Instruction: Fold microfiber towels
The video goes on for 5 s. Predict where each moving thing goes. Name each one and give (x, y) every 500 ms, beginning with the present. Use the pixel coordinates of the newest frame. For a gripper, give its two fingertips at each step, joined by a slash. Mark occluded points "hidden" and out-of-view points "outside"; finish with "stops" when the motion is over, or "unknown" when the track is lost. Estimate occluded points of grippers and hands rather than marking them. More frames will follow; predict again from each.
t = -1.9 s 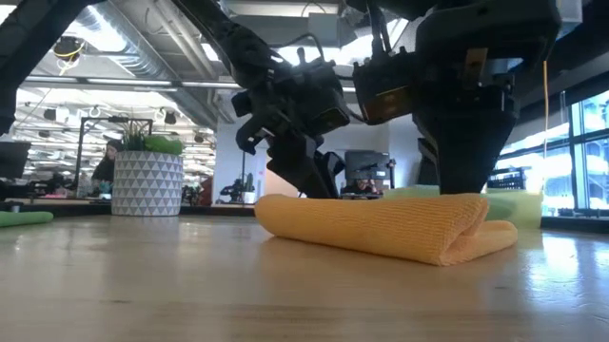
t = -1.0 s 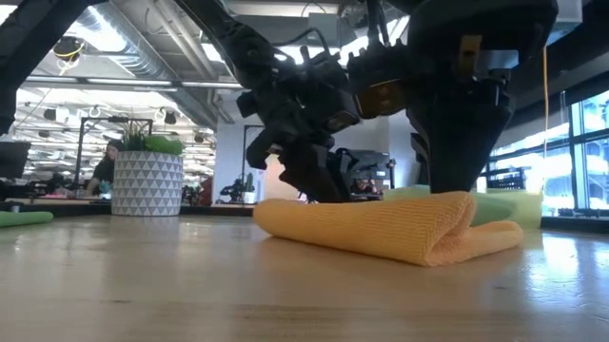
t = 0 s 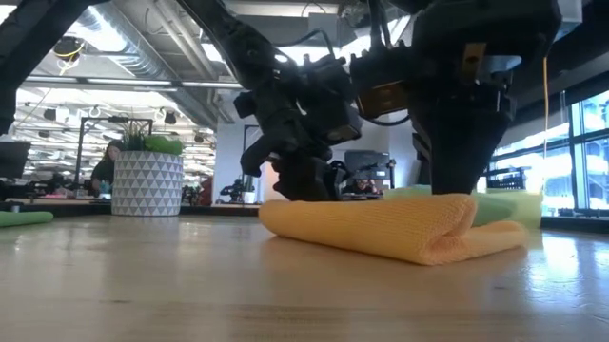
orange towel: (395, 226) (409, 224) (428, 221) (435, 214) (447, 197) (455, 191) (461, 188) stops
robot's left gripper: (341, 230)/(333, 230) (344, 188)/(344, 188) (408, 119)/(403, 116) (422, 148)/(413, 142) (415, 160)/(407, 155) (405, 191)/(397, 183) (401, 176)/(397, 170) (398, 200)/(393, 195) (384, 212)/(378, 206) (400, 197)/(395, 193) (410, 197)/(405, 193)
robot's right gripper: (445, 227)/(444, 228) (477, 207)/(476, 207) (507, 190)/(507, 190) (483, 164)/(483, 164) (472, 111)/(472, 111) (477, 103)/(477, 103) (481, 102)/(481, 102) (484, 101)/(484, 101) (484, 102)/(484, 102) (484, 102)/(484, 102) (480, 98)/(480, 98)

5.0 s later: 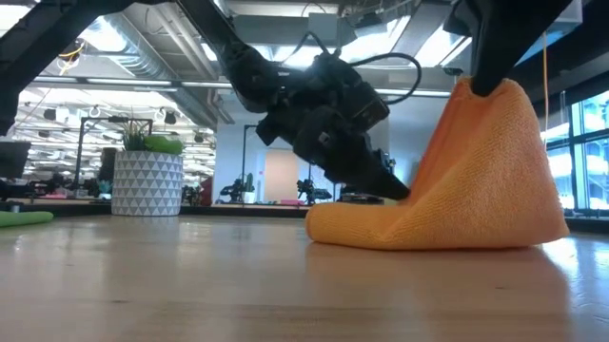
orange towel: (462, 187) (462, 186) (462, 183) (460, 183) (457, 206) (451, 214) (453, 222) (460, 228) stops
robot's left gripper: (410, 197)/(405, 193) (414, 177)/(407, 169) (425, 188)/(414, 184) (393, 227)/(386, 223) (356, 213)/(356, 213) (391, 179)/(391, 179) (395, 173)/(395, 173) (382, 184)/(381, 183) (333, 123)/(333, 123) (296, 22)/(296, 22) (282, 11)/(282, 10)
robot's right gripper: (480, 98)/(480, 98) (481, 98)/(481, 98) (479, 93)/(479, 93) (473, 92)/(473, 92) (486, 146)/(486, 146) (509, 194)/(509, 194) (518, 213)/(518, 213) (520, 208)/(517, 204) (499, 156)/(507, 166) (460, 209)/(476, 223) (461, 229)/(471, 243)

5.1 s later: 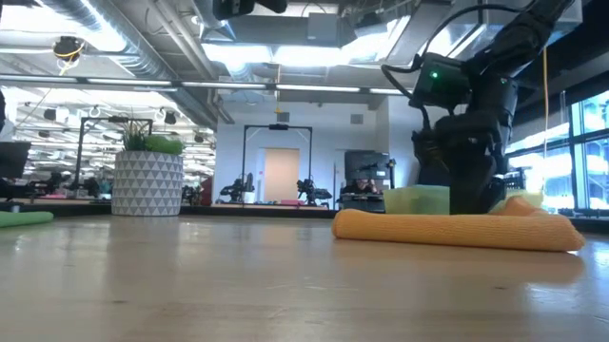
orange towel: (461, 229) (455, 226) (454, 219) (444, 185) (456, 165) (456, 181) (459, 191) stops
robot's left gripper: (282, 9)/(282, 9) (276, 11)/(276, 10) (254, 16)/(254, 16) (243, 18)/(243, 18) (239, 12)/(239, 11) (234, 8)/(235, 7) (234, 8)/(234, 7) (177, 47)/(178, 46) (41, 87)/(40, 77) outside outside
robot's right gripper: (463, 233)/(472, 246) (456, 248)/(456, 248) (440, 205)/(440, 205) (439, 158)/(439, 158) (445, 144)/(444, 144) (444, 175)/(443, 175) (437, 186)/(437, 181) (404, 138)/(410, 140) (385, 84)/(385, 97) (361, 40)/(357, 62) (368, 29)/(360, 56)

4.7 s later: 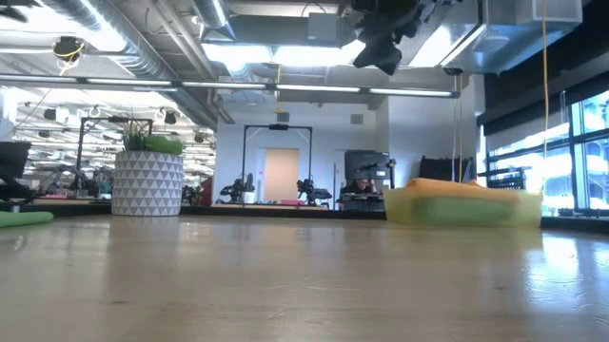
green towel: (23, 219) (23, 219) (23, 219) (24, 219) (42, 220) (65, 220) (249, 215) (249, 216) (245, 216) (257, 217) (272, 218)
robot's left gripper: outside outside outside outside outside (106, 166)/(106, 166) (236, 159)/(243, 155) (189, 175)/(198, 171) (136, 196)/(139, 195) (109, 222)/(112, 221) (39, 229)/(39, 229)
robot's right gripper: (360, 40)/(355, 64) (380, 24)/(370, 54) (384, 22)/(374, 52) (370, 22)/(361, 50) (369, 25)/(360, 52) (367, 24)/(361, 53) (398, 86)/(397, 116) (361, 126)/(366, 152) (316, 173)/(329, 197) (314, 223)/(329, 238) (375, 238)/(375, 238)

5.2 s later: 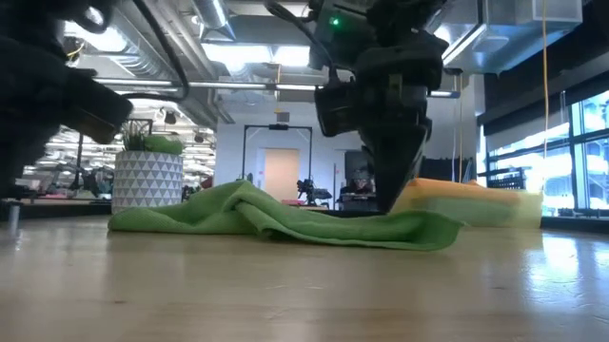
green towel: (278, 219) (278, 219) (278, 219) (278, 219) (279, 219) (274, 218) (243, 193) (216, 165) (196, 155) (189, 145) (207, 139)
robot's left gripper: outside (97, 168)/(97, 168) (113, 164)/(128, 159) (132, 192)/(149, 182) (130, 232)/(147, 224) (150, 202)/(152, 201) (195, 112)/(195, 112) (230, 40)/(230, 40) (242, 18)/(242, 18) outside outside
robot's right gripper: (382, 210)/(382, 211) (377, 197)/(377, 198) (332, 166)/(333, 173) (348, 173)/(349, 180) (360, 177)/(361, 184) (359, 179)/(359, 186) (336, 114)/(333, 123) (266, 4)/(263, 15) (250, 16)/(248, 48) (238, 4)/(237, 20) outside

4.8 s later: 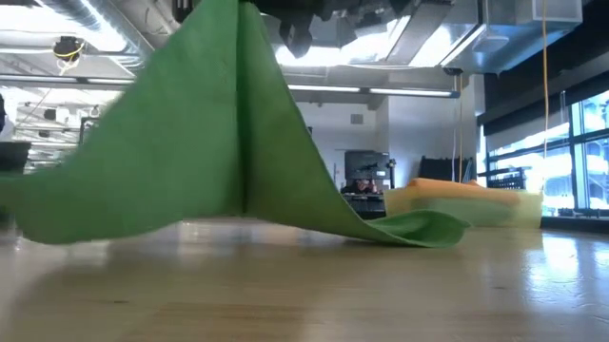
green towel: (194, 143) (227, 132) (256, 118) (266, 88) (277, 59) (290, 46) (295, 43) (300, 45) (314, 50) (321, 69) (317, 102)
robot's left gripper: outside outside outside outside (213, 18)/(220, 4) (229, 30)/(240, 26) (254, 31)/(272, 22) (285, 22)/(305, 9) (288, 3)/outside outside outside

